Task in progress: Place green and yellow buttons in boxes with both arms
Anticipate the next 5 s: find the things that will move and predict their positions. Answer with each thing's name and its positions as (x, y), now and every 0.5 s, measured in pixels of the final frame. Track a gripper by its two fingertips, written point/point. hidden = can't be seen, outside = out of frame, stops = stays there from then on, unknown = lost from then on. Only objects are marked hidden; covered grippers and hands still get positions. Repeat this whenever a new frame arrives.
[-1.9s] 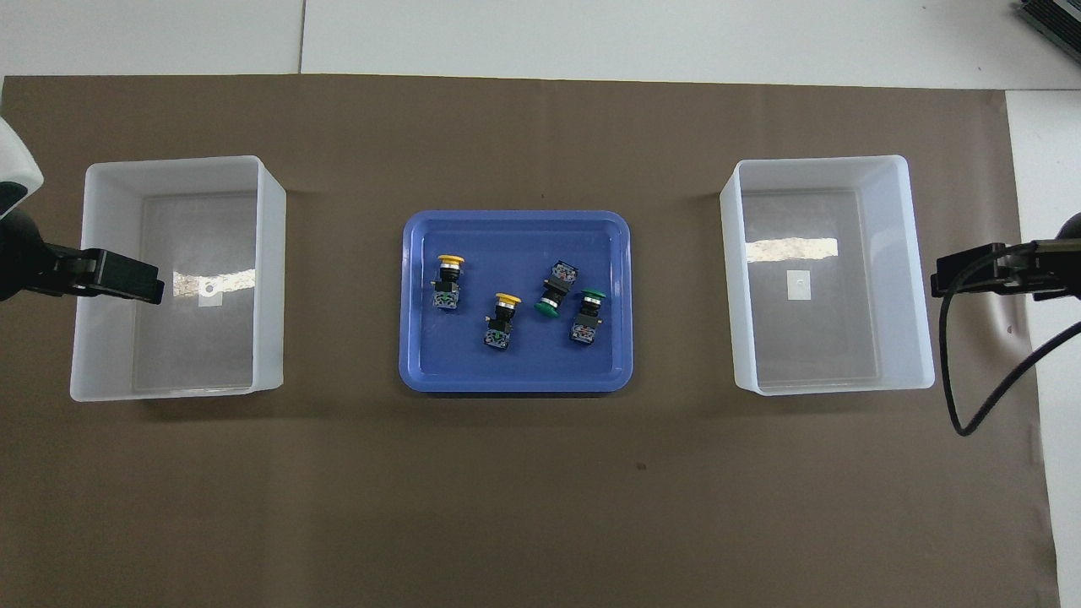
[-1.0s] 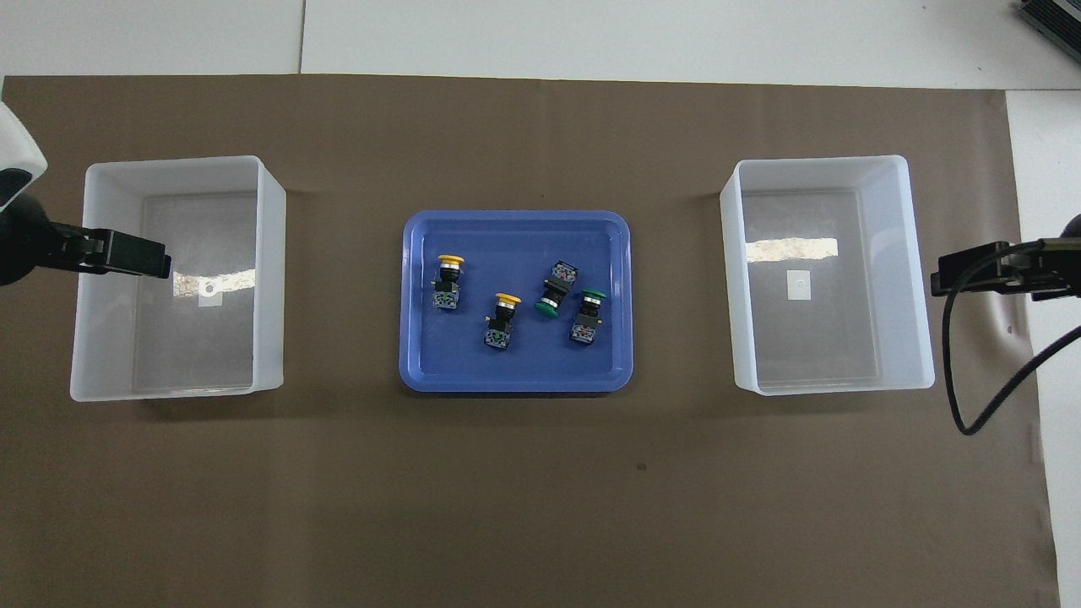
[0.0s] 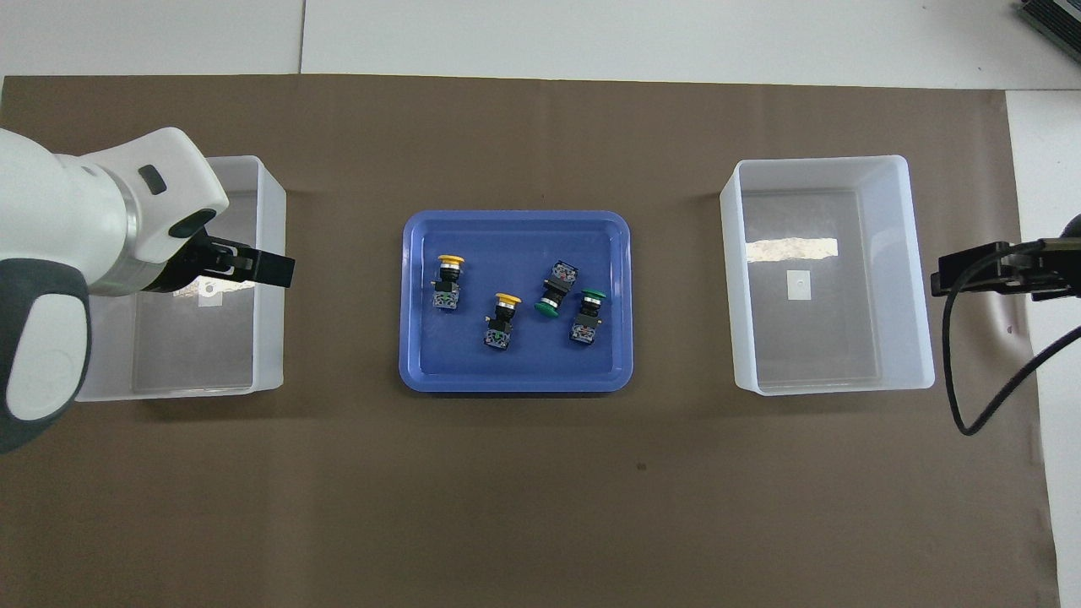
yellow button: (448, 282) (448, 282) hidden hidden (427, 276) (338, 252) (233, 223) (203, 209) (220, 209) stops
robot's left gripper: (400, 298)/(333, 285) (437, 309)/(375, 297) (476, 305)/(419, 297) (466, 301)/(442, 299) (424, 290)/(397, 291) (283, 252)/(253, 255) (217, 231)/(188, 232) (217, 223)/(190, 222) (234, 228)/(202, 224) (233, 215)/(169, 208) (233, 239)/(162, 227)
robot's right gripper: (1036, 288)/(940, 284) (1036, 288)/(940, 284) (1036, 288)/(940, 284) (1036, 288)/(940, 284) (1035, 288)/(940, 284) (1013, 291)/(921, 287) (837, 267)/(755, 257) (630, 277)/(568, 257) (590, 289)/(534, 274) (577, 286)/(537, 276) (577, 299)/(538, 290)

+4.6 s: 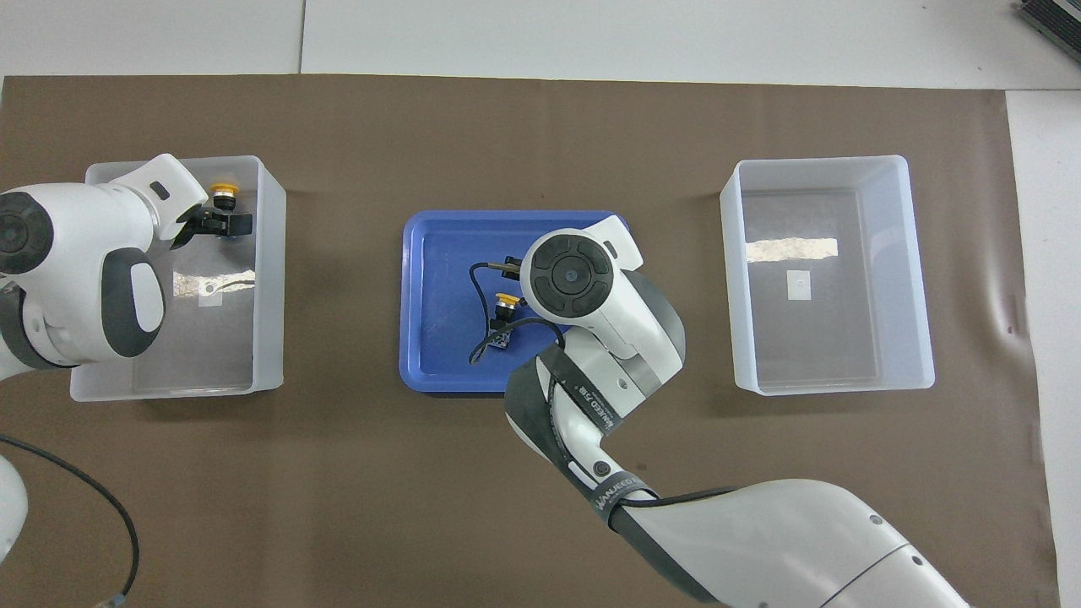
yellow button: (502, 321) (502, 321) (502, 321) (502, 321) (502, 321) (502, 321) (445, 284) (324, 264) (211, 251) (182, 245) (179, 232)
green button: hidden hidden hidden (809, 215) (825, 243) (826, 254) stops
robot's left gripper: (225, 216)/(159, 208) (254, 246)/(183, 233) (393, 280)/(328, 258) (474, 322)/(413, 299) (524, 348)/(468, 329) (516, 337)/(480, 329) (462, 297)/(435, 294) (320, 273)/(289, 274) (225, 271)/(194, 272) (193, 256)/(164, 259) (186, 232)/(159, 234)
robot's right gripper: (576, 287)/(536, 278) (576, 299)/(539, 290) (583, 261)/(562, 254) (780, 229)/(753, 228) (840, 250)/(816, 252) (839, 266)/(816, 267) (857, 243)/(796, 248) (771, 237)/(700, 234) (647, 279)/(583, 270) (613, 296)/(558, 291) (598, 307)/(560, 303)

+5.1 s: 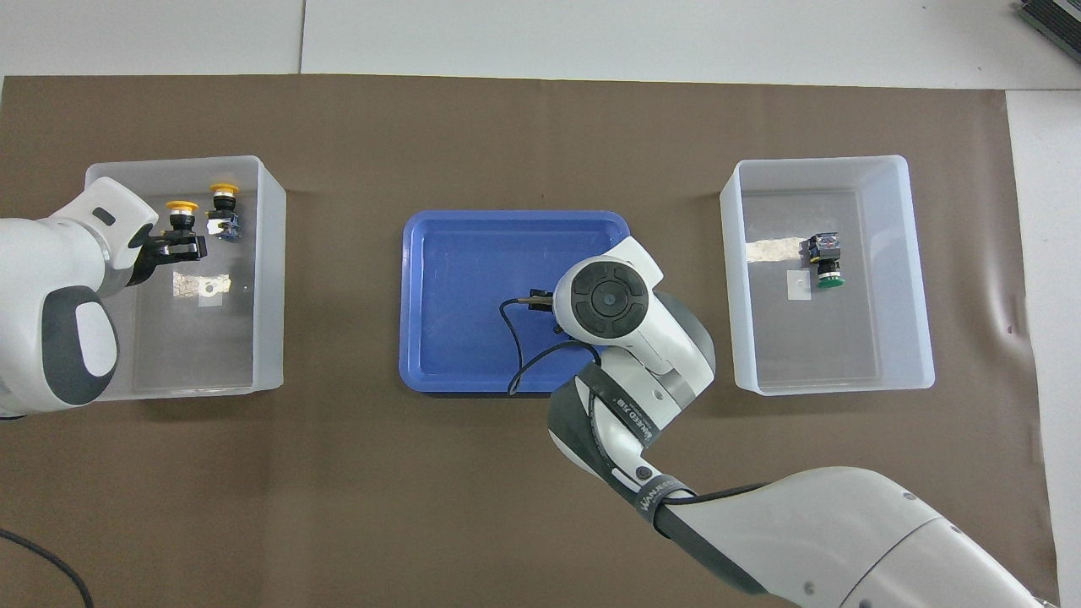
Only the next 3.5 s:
yellow button: (179, 230) (176, 205) (186, 210) stops
green button: hidden hidden hidden (799, 270) (787, 289) stops
robot's left gripper: (183, 230)/(156, 232) (189, 217)/(162, 219) (197, 218)/(162, 220) (202, 211)/(139, 215) (234, 231)/(168, 228) (239, 278)/(165, 269) (169, 262)/(75, 247) (153, 283)/(57, 268)
robot's right gripper: (594, 307)/(563, 304) (604, 284)/(583, 281) (748, 231)/(724, 232) (817, 257)/(795, 261) (809, 275)/(774, 278) (873, 242)/(804, 238) (964, 243)/(876, 235) (1040, 258)/(944, 245)

